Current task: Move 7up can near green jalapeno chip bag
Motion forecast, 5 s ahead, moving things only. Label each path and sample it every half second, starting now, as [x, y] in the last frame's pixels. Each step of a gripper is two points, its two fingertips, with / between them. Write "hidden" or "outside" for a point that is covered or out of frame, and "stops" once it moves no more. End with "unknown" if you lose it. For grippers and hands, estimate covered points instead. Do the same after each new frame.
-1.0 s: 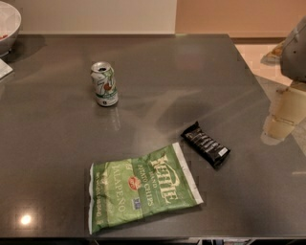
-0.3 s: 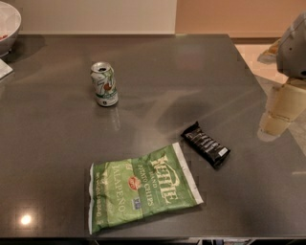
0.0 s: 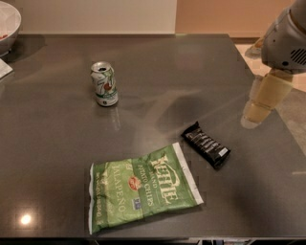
white and green 7up can: [105, 84] [105, 84] [105, 84] [105, 84] [105, 84] [105, 84] [105, 84] [105, 84] [105, 84] [107, 85] [112, 86]
robot gripper: [248, 124]/[248, 54] [217, 108]/[222, 47] [188, 94]/[197, 40] [164, 87]/[173, 37] [142, 86]/[153, 38] [125, 87]/[137, 43] [113, 91]/[124, 49] [104, 95]/[115, 55] [98, 96]/[110, 58] [101, 91]/[109, 70] [107, 91]/[115, 70]

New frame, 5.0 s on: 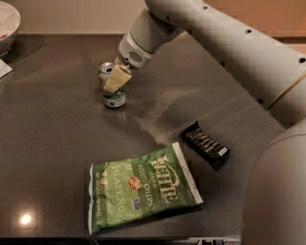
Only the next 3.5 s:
white and green 7up can: [112, 86] [122, 92] [131, 101] [140, 111] [144, 120] [146, 124] stops
robot gripper: [107, 91]/[115, 70] [117, 98]/[126, 76] [127, 107]/[135, 82] [137, 117]/[143, 90] [142, 126]/[147, 98] [143, 131]/[148, 103] [144, 138]/[149, 100] [146, 145]/[149, 96]

